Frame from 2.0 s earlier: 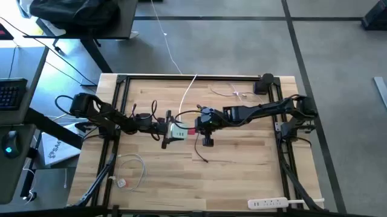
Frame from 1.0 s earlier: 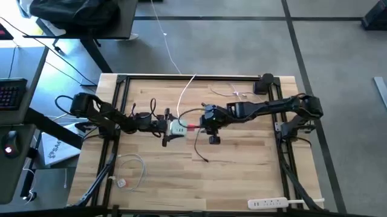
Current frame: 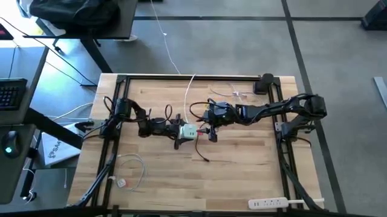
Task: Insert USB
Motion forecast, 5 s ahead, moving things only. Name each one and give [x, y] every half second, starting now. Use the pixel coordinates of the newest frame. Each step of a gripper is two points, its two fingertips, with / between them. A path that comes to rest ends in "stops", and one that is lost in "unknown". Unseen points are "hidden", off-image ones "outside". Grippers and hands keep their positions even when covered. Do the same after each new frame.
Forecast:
left gripper: [190, 124]/[193, 139] [192, 123]/[196, 138] [191, 122]/[195, 137] [191, 119]/[194, 135] [192, 115]/[192, 130] [180, 98]/[184, 115] [179, 96]/[184, 112] [179, 95]/[184, 111] [181, 95]/[185, 112] [183, 94]/[187, 111] [184, 92]/[189, 109]
right gripper: [197, 121]/[197, 131] [188, 120]/[189, 130] [183, 118]/[185, 128] [186, 117]/[187, 126] [193, 114]/[193, 123] [218, 93]/[215, 103] [237, 101]/[235, 109] [247, 105]/[245, 113] stops

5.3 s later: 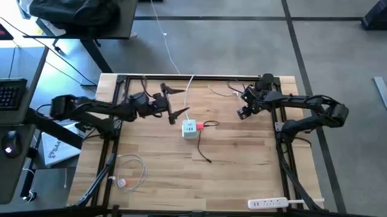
white USB charger: hidden [222, 104] [213, 105] [200, 110] [192, 119] [189, 125] [189, 129] [189, 132] stops
left gripper: [186, 90]/[190, 108] [192, 92]/[196, 109] [198, 98]/[202, 114] [202, 102]/[205, 119] [202, 107]/[204, 124] [189, 118]/[193, 133] [189, 124]/[191, 136] [188, 130]/[189, 140] [190, 132]/[188, 140] [194, 131]/[188, 139] [195, 129]/[189, 137]
right gripper: [248, 106]/[246, 113] [228, 102]/[226, 108] [211, 102]/[209, 109] [197, 107]/[196, 113] [192, 116]/[195, 121] [190, 118]/[189, 127] [189, 122]/[190, 132] [188, 126]/[191, 136] stops

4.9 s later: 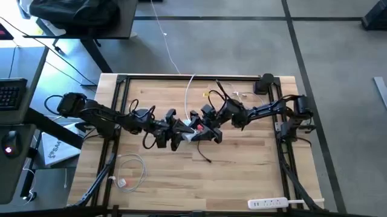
white USB charger: [189, 134] [190, 128] [192, 121] [192, 118] [191, 113] [191, 106] [191, 102] [191, 102] [191, 102] [191, 105] [191, 109]
left gripper: [195, 131]/[189, 139] [196, 123]/[192, 132] [197, 116]/[193, 126] [196, 113]/[193, 122] [196, 108]/[194, 117] [196, 102]/[196, 109] [195, 98]/[195, 105] [195, 98]/[195, 105] [195, 98]/[195, 105] [195, 101]/[195, 109] [195, 105]/[195, 113]
right gripper: [187, 127]/[191, 140] [188, 121]/[194, 132] [192, 115]/[197, 125] [197, 107]/[198, 116] [212, 98]/[210, 106] [233, 90]/[231, 97] [240, 90]/[238, 96] [239, 92]/[237, 98] [236, 92]/[235, 96] [233, 91]/[233, 95] [230, 91]/[230, 93]

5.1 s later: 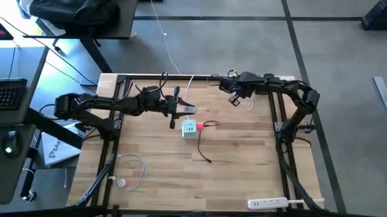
white USB charger: [190, 110] [190, 108] [191, 102] [193, 95] [197, 88] stops
white USB cable: [235, 95] [231, 100] [221, 103] [203, 91] [194, 89] [193, 92] [194, 93] [194, 94] stops
left gripper: [195, 106]/[195, 113] [195, 105]/[195, 112] [193, 98]/[196, 105] [193, 92]/[199, 98] [193, 88]/[200, 93] [194, 87]/[201, 91] stops
right gripper: [230, 90]/[230, 93] [220, 96]/[220, 99] [213, 100]/[213, 102] [206, 82]/[206, 85] [200, 83]/[200, 85] [197, 89]/[196, 91] [196, 88]/[196, 90] [196, 87]/[196, 89] stops

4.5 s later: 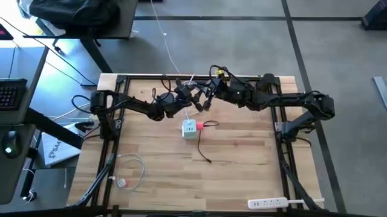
white USB charger: [200, 85] [199, 86] [199, 86] [198, 84] [199, 89] [199, 97] [201, 99] [201, 98] [202, 100] stops
white USB cable: [193, 95] [192, 96] [192, 96] [197, 90] [201, 92] [206, 102] [205, 104] stops
left gripper: [195, 85]/[202, 89] [195, 86]/[202, 90] [195, 86]/[202, 90] [194, 82]/[203, 84] [195, 89]/[204, 89] [197, 94]/[203, 99] [198, 96]/[204, 102] [198, 96]/[204, 102] [199, 97]/[204, 103] stops
right gripper: [196, 84]/[195, 86] [195, 85]/[194, 87] [195, 84]/[195, 86] [203, 77]/[202, 79] [217, 81]/[217, 83] [226, 104]/[226, 106] [229, 110]/[229, 114] [223, 107]/[221, 112] [214, 97]/[209, 101] [209, 98]/[206, 102] [204, 99]/[203, 103]

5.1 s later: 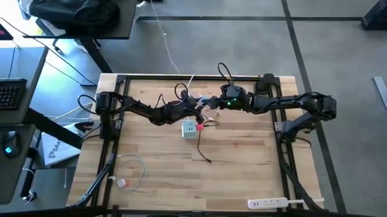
right gripper: [204, 99]/[203, 103] [203, 99]/[202, 102] [203, 99]/[203, 101] [204, 98]/[203, 101] [205, 98]/[204, 100] [206, 98]/[206, 100] [218, 90]/[212, 94] [224, 102]/[218, 109] [218, 110]/[215, 117] [215, 112]/[212, 118] [213, 112]/[211, 118]

